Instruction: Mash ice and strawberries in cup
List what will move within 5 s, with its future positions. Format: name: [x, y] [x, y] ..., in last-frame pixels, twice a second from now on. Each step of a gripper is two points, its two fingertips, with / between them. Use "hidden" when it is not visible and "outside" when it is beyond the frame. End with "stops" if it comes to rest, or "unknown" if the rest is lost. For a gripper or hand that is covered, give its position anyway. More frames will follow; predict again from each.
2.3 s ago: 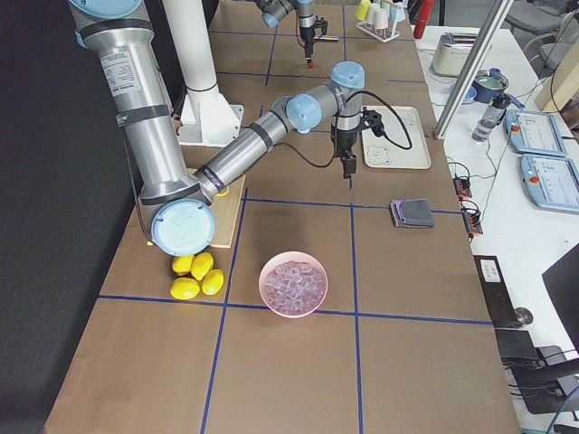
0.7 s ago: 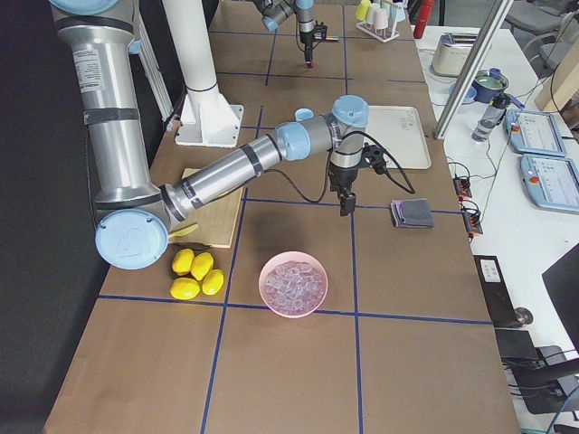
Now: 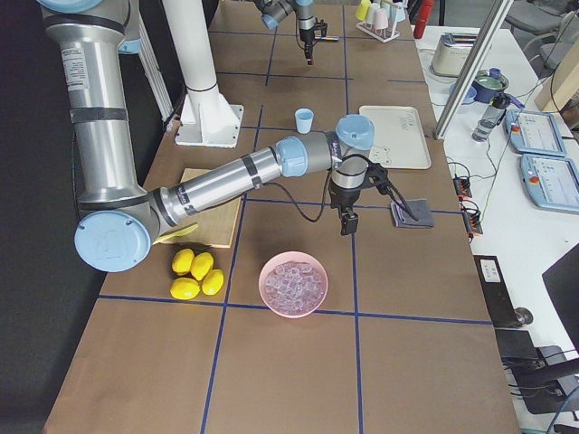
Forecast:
red strawberry: [310, 63] [308, 63] [307, 63] [307, 86] [307, 101] hidden hidden hidden hidden hidden hidden
robot's left gripper: [310, 61]/[309, 64] [306, 55]/[305, 58] [305, 61]/[306, 65] [304, 87]/[305, 91] [304, 103]/[305, 106] [302, 107]/[302, 111] [302, 106]/[303, 113] [303, 100]/[304, 110] [306, 72]/[306, 81] [313, 34]/[310, 44] [320, 13]/[318, 24]
robot's right gripper: [334, 210]/[344, 235] [337, 254]/[348, 282] [339, 288]/[349, 319] [340, 278]/[346, 311] [338, 269]/[343, 303] [337, 269]/[342, 302] [337, 268]/[342, 302] [337, 270]/[342, 304] [333, 274]/[338, 307] stops

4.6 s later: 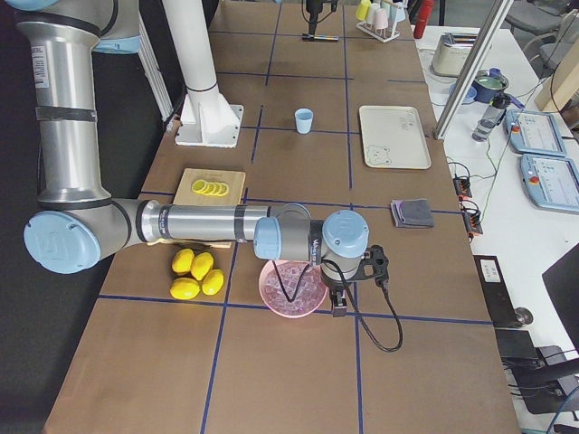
steel muddler with black tip: [320, 38] [320, 38] [320, 38] [320, 38] [320, 38] [320, 38] [320, 38] [320, 38] [322, 36] [326, 32] [329, 28]
robot's left gripper: [313, 31]/[311, 41] [321, 13]/[319, 23] [326, 19]/[323, 28] [327, 24]/[325, 33] [330, 27]/[329, 36] [331, 29]/[330, 37] [331, 30]/[330, 38] [328, 33]/[327, 42] [327, 35]/[326, 42] [327, 38]/[326, 41] [330, 36]/[329, 38]

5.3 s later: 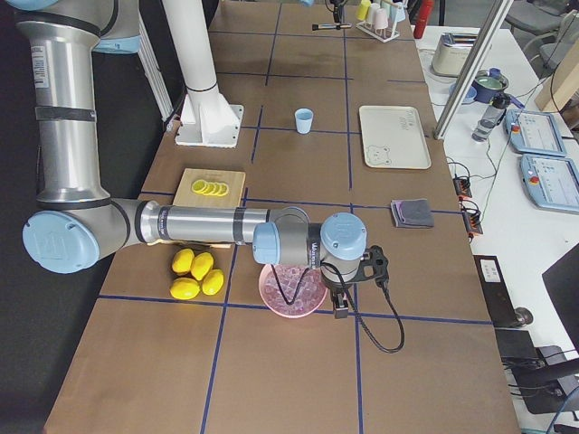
steel muddler with black tip: [331, 26] [340, 15] [343, 12] [333, 31] [322, 49] [316, 64] [317, 73] [317, 82] [314, 88] [312, 92] [311, 96]
robot's left gripper: [339, 28]/[338, 30] [354, 7]/[353, 10] outside outside [325, 40]/[321, 42] [323, 59]/[319, 62] [324, 70]/[320, 72] [324, 75]/[320, 77] [319, 82]/[316, 84] [318, 85]/[314, 87] [318, 88]/[314, 91]

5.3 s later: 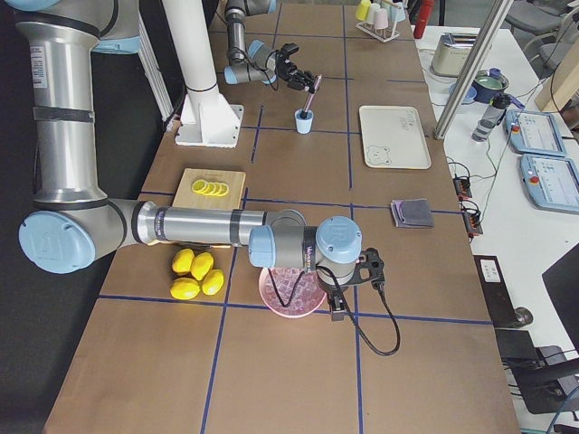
steel muddler with black tip: [311, 98] [310, 97] [309, 96] [308, 96] [317, 83] [328, 67] [339, 52] [339, 41] [336, 31] [327, 25] [316, 25]
robot's left gripper: [318, 90]/[314, 92] [317, 92]/[314, 94] [316, 94]/[312, 96] [315, 90]/[311, 93] [317, 71]/[313, 73] [334, 53]/[330, 54] [347, 46]/[344, 47] [347, 46]/[345, 46] [346, 25]/[346, 26] [334, 25]/[335, 25] [324, 26]/[324, 28]
robot's right gripper: [329, 279]/[334, 312] [329, 279]/[334, 312] [328, 280]/[334, 313] [328, 280]/[334, 313] [329, 279]/[334, 312] [329, 278]/[335, 311] [331, 276]/[337, 309] [331, 274]/[338, 307] [332, 271]/[339, 304] stops

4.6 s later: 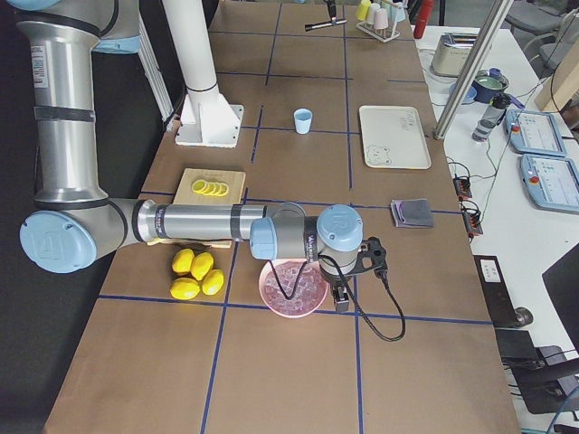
steel muddler with black tip: [326, 24] [315, 25] [313, 27] [312, 30] [311, 32] [312, 33] [313, 33] stops
robot's left gripper: [333, 25]/[334, 26] [323, 26]/[323, 28] [313, 29]/[313, 30] [311, 31]/[311, 34] [315, 34]/[315, 36] [318, 35]/[318, 37] [319, 34]/[319, 37] [320, 35]/[320, 37] [320, 35]/[320, 37] [321, 30]/[320, 37] [324, 20]/[323, 28]

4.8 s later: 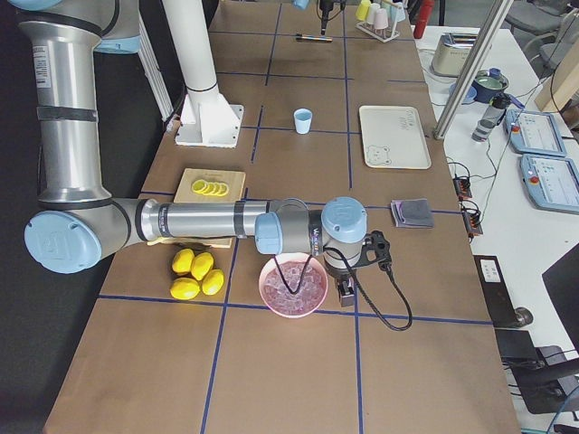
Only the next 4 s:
robot's left gripper: [323, 26]/[322, 33] [327, 1]/[324, 9] outside stops
robot's right gripper: [335, 267]/[343, 299] [335, 266]/[343, 298] [333, 268]/[340, 300] [329, 270]/[336, 303] [325, 275]/[330, 307] [322, 277]/[327, 310] [323, 279]/[327, 312] stops

